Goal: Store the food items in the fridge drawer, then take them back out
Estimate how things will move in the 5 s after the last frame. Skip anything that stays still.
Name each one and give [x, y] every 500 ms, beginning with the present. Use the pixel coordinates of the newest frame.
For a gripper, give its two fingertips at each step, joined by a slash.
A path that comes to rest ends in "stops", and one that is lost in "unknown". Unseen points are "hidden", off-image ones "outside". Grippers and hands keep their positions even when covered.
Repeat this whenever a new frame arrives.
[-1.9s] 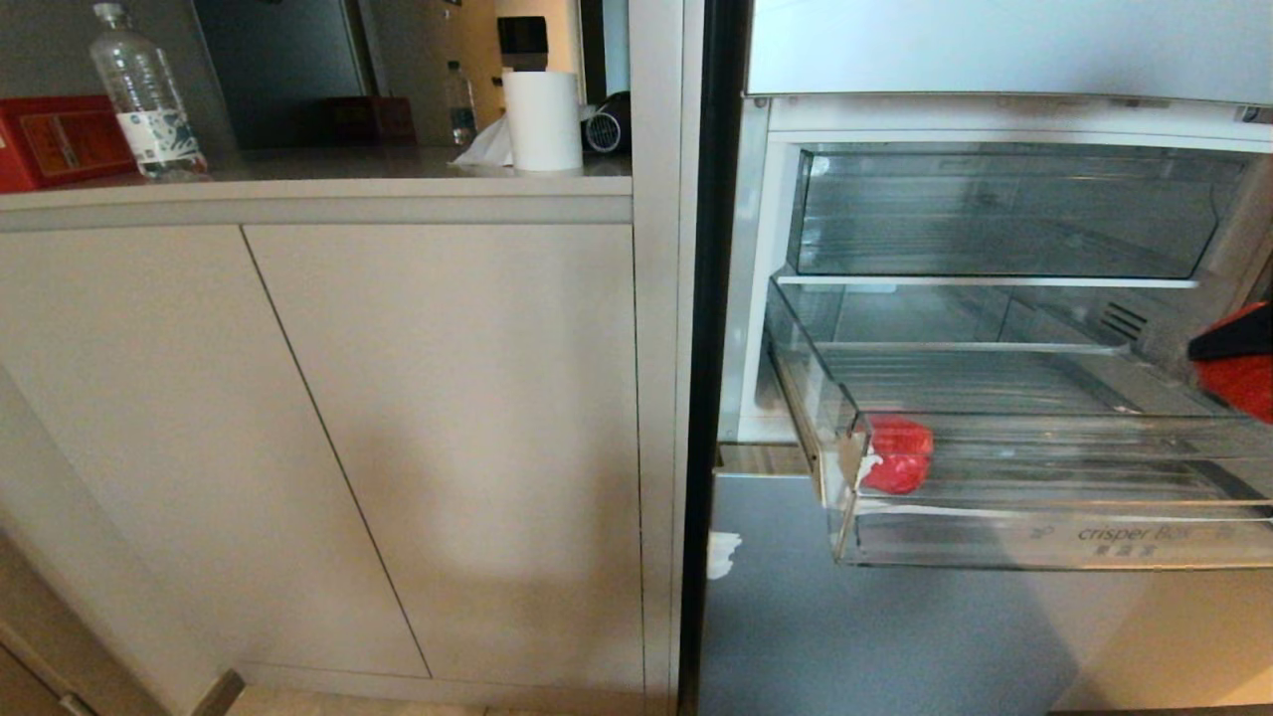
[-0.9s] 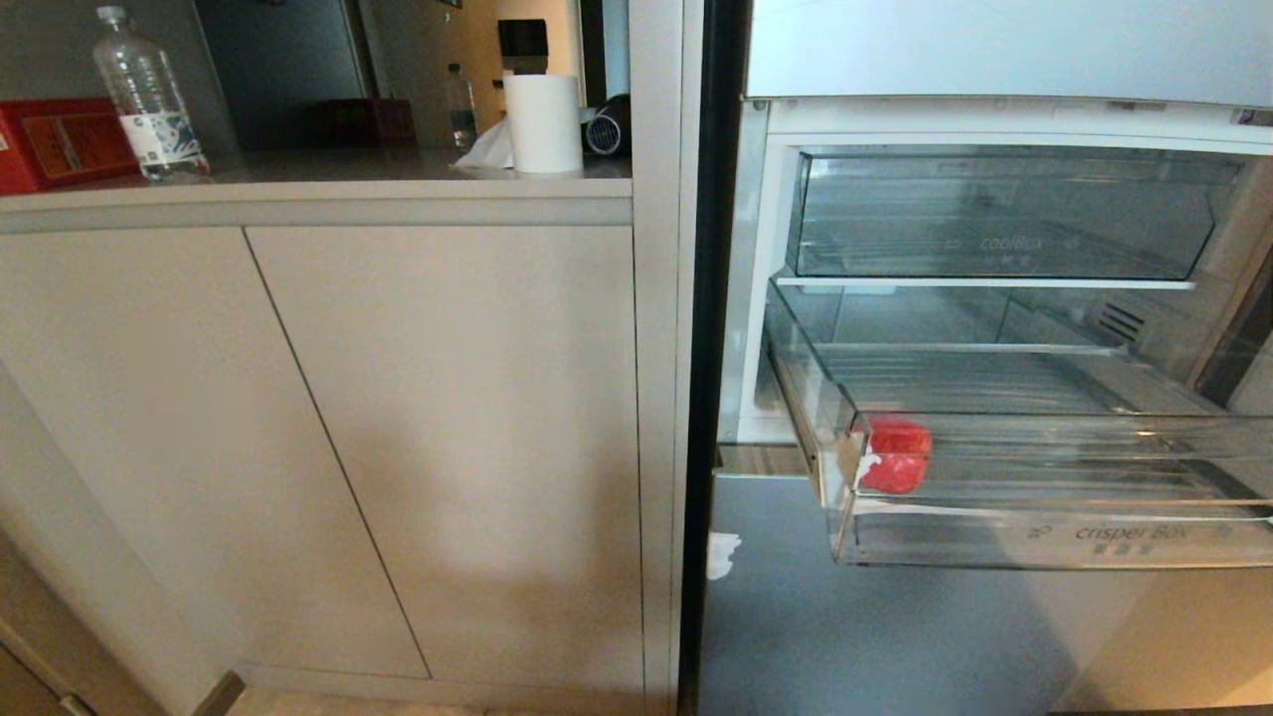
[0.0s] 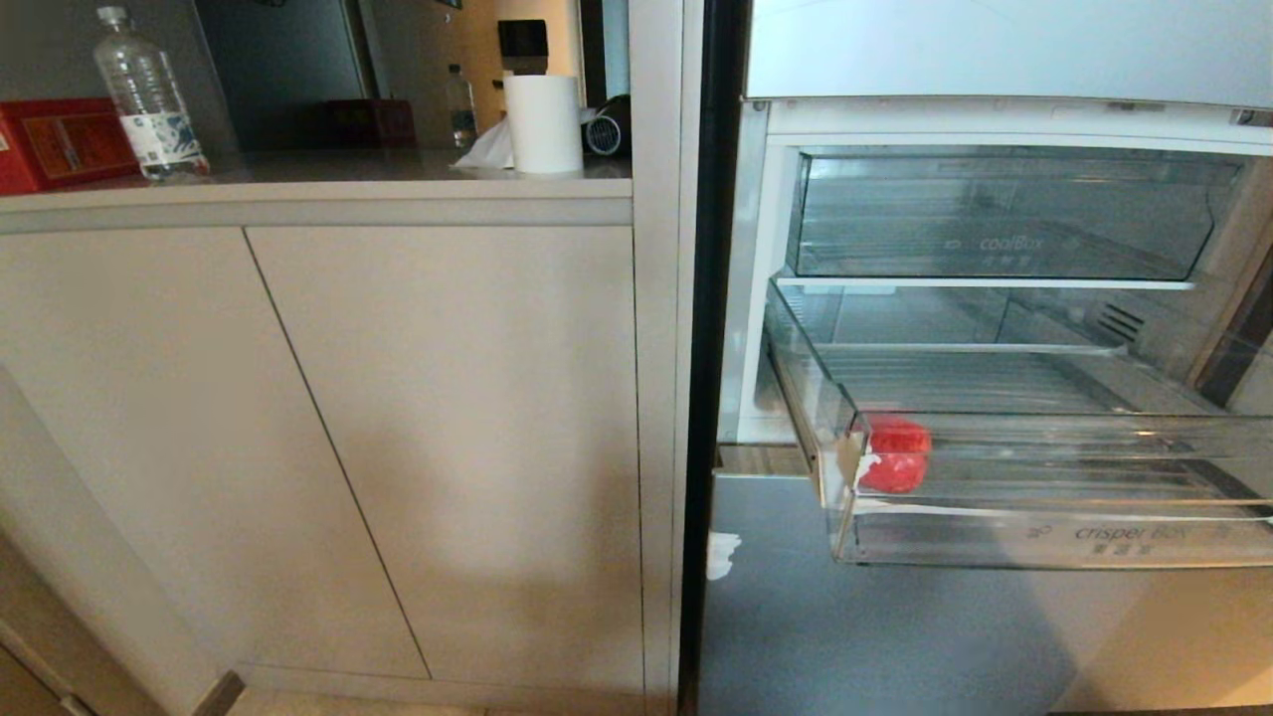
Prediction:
red apple: [895, 453] [888, 467] [870, 518] [844, 536] [815, 540] [750, 543] [612, 543] [526, 556] [459, 574] [442, 579] [442, 579]

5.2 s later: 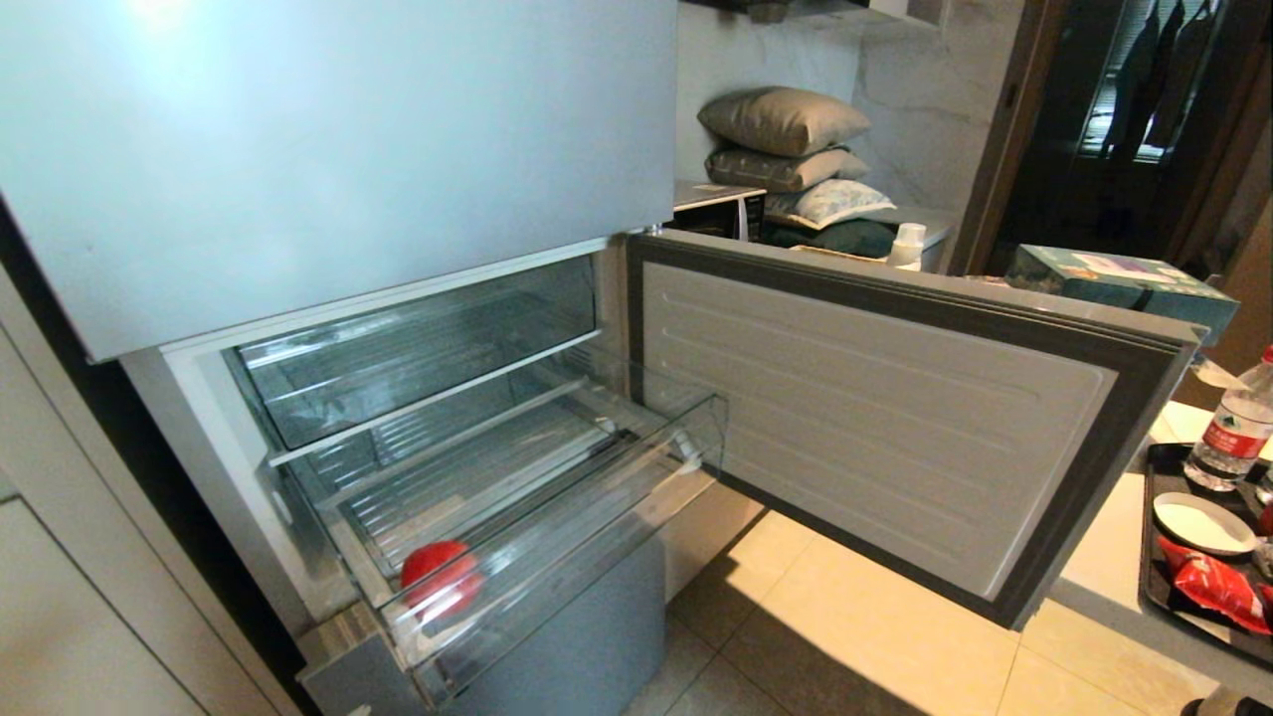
red apple: [442, 579] [442, 579] [442, 579] [442, 579] [442, 579] [442, 579] [442, 579] [442, 579] [442, 579] [439, 580] [510, 561]

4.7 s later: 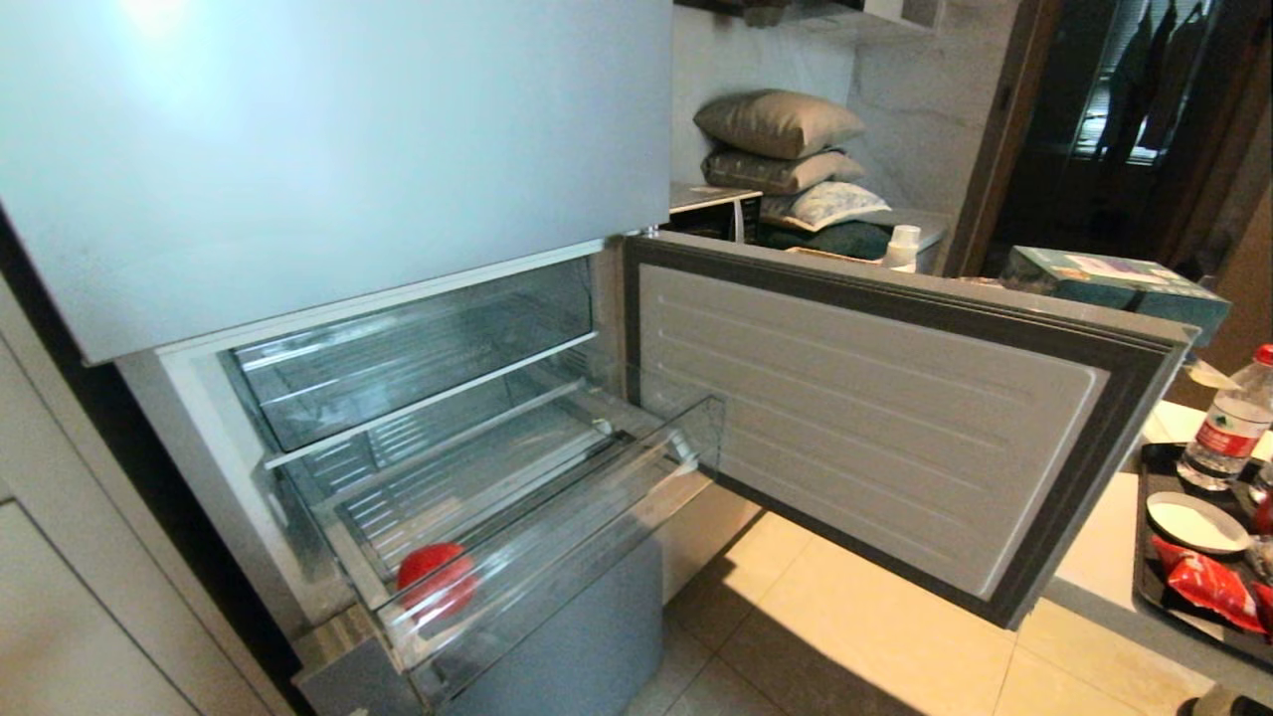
red apple: [436, 581] [576, 543] [710, 537] [850, 563] [907, 576] stops
right gripper: outside outside outside outside outside [1241, 640]/[1253, 652] [1123, 536]/[1134, 543] [976, 537]/[984, 536] [909, 525]/[919, 520] [892, 530]/[903, 516] [886, 540]/[899, 521]

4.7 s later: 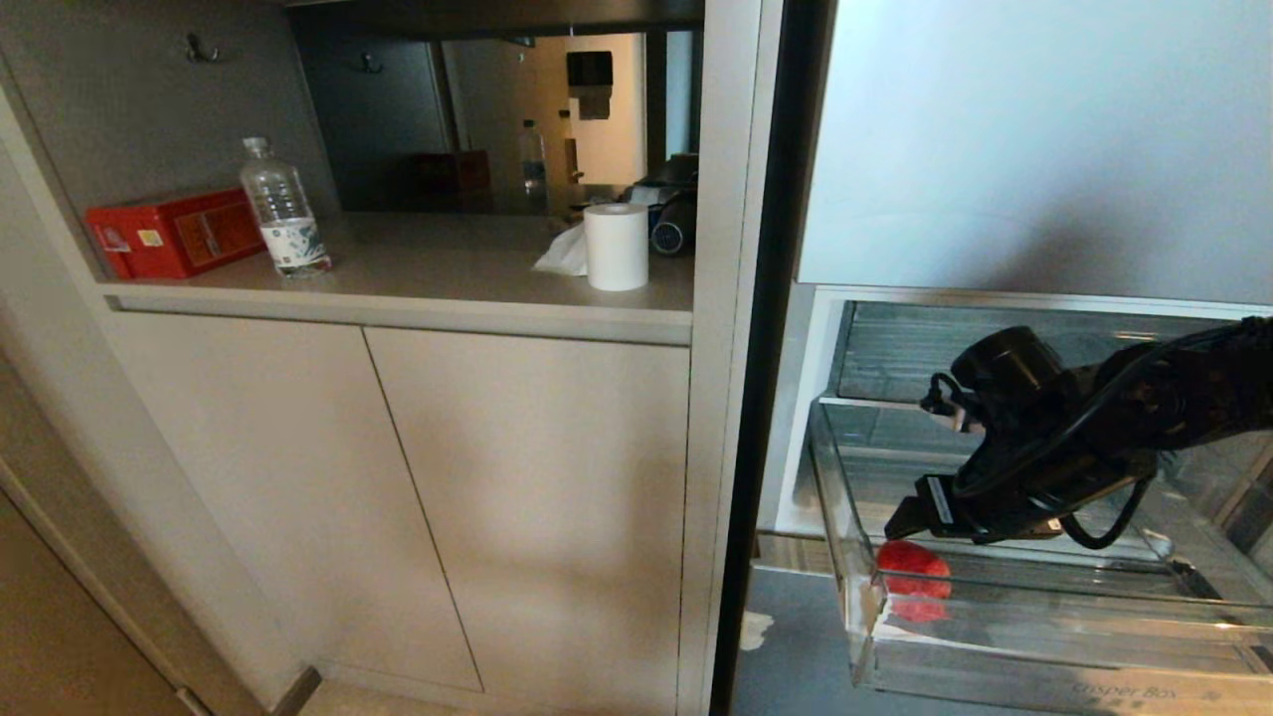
red apple: [911, 577] [915, 579] [919, 581] [925, 583] [929, 583] [993, 547] [1057, 510] [1108, 481] hidden hidden hidden
right gripper: [887, 533]/[899, 515] [884, 547]/[899, 527] [881, 561]/[899, 539] [894, 583]/[905, 551] [899, 591]/[911, 557] [954, 552]/[967, 528] [1010, 514]/[1023, 500] [1054, 483]/[1068, 477] outside outside outside

